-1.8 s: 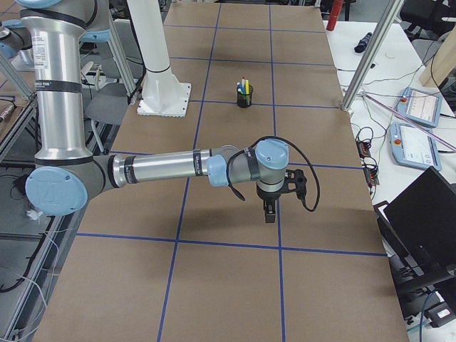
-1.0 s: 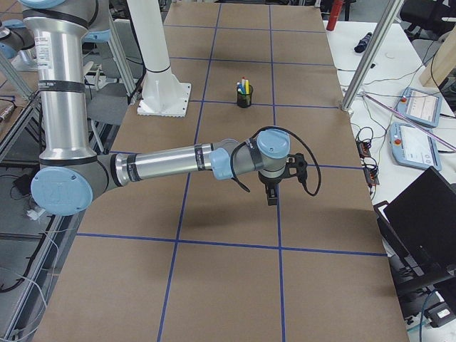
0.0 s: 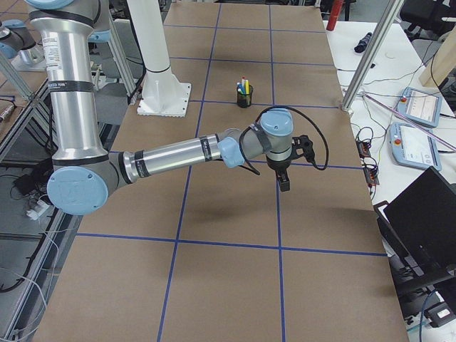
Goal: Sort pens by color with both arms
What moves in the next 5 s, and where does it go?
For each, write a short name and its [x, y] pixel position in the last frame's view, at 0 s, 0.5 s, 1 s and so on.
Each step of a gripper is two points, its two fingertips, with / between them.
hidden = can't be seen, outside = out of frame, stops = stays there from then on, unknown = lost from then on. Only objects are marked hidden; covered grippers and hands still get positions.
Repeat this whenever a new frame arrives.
robot's left gripper: outside outside [267, 11]/[266, 15] [261, 28]/[260, 34] [254, 45]/[253, 53] [248, 63]/[247, 73] [237, 72]/[235, 81] [234, 75]/[234, 82] [236, 75]/[235, 81] [240, 79]/[239, 85] [240, 79]/[238, 86]
robot's right gripper: [276, 168]/[283, 189] [279, 154]/[285, 175] [278, 148]/[284, 168] [279, 147]/[285, 167] [279, 148]/[285, 168] [278, 149]/[284, 168] [277, 149]/[283, 168] stops

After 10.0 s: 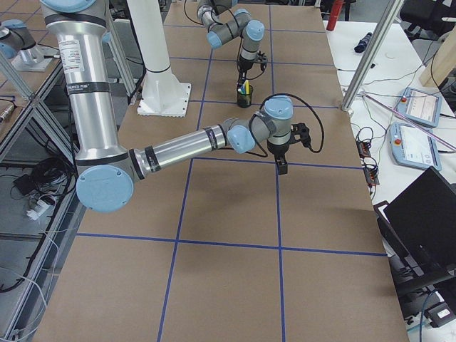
blue marker: [243, 94] [244, 93] [244, 92] [245, 91] [246, 82] [247, 73] [267, 81] [287, 90] [307, 98] hidden hidden
robot's left gripper: [239, 83]/[238, 87] [238, 84]/[237, 87] [237, 84]/[237, 86] [237, 82]/[237, 84] [234, 74]/[234, 76] [240, 64]/[240, 66] [258, 67]/[259, 68] [284, 85]/[285, 87] [296, 97]/[297, 98] [293, 104]/[293, 106] [290, 104]/[291, 109]

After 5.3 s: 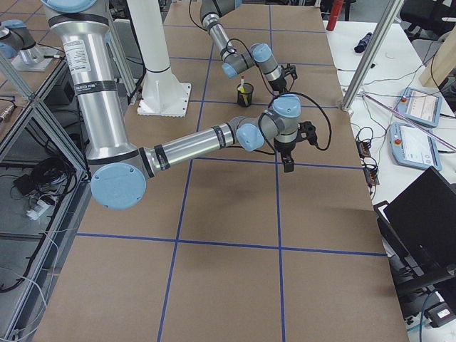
robot's left gripper: [289, 100]/[290, 109] [287, 91]/[288, 100] [277, 69]/[277, 79] [273, 42]/[270, 51] [276, 27]/[271, 35] [278, 16]/[272, 23] [276, 12]/[269, 18] stops
robot's right gripper: [280, 152]/[287, 171] [284, 148]/[290, 166] [286, 141]/[292, 160] [289, 121]/[291, 138] [281, 97]/[282, 111] [274, 74]/[274, 86] [261, 64]/[261, 75] [252, 67]/[253, 77] [249, 74]/[250, 81] [245, 78]/[245, 83] [242, 79]/[242, 83]

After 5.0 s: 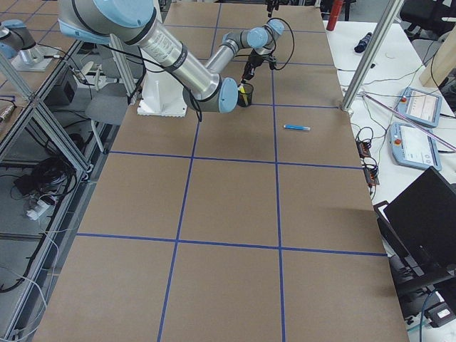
red and white marker: [243, 90] [244, 89] [247, 81] [251, 72] [267, 74] [287, 83] [302, 96] [306, 106] [304, 114] [302, 117] [301, 118]
robot's right gripper: [242, 79]/[242, 83] [242, 79]/[242, 81] [244, 70]/[244, 72] [248, 59]/[249, 61] [263, 62]/[264, 63] [283, 77]/[283, 78] [294, 91]/[294, 92] [299, 101]/[299, 103] [295, 109]/[295, 111] [293, 113]/[293, 115] [292, 112]/[292, 114]

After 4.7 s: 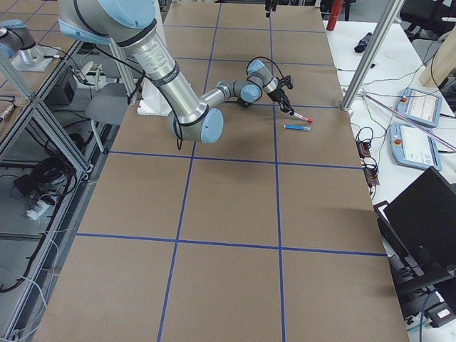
robot's left gripper: [273, 12]/[267, 17] [273, 12]/[267, 18] [273, 12]/[268, 18] [272, 17]/[270, 24] [262, 29]/[266, 36] [252, 41]/[260, 49] [249, 55]/[258, 63] [243, 65]/[251, 74] [241, 74]/[250, 81] [238, 77]/[246, 85] [234, 80]/[243, 87]
robot's right gripper: [293, 113]/[293, 115] [292, 111]/[292, 115] [295, 102]/[296, 113] [302, 100]/[303, 112] [307, 101]/[309, 113] [314, 104]/[316, 118] [317, 108]/[320, 123] stops

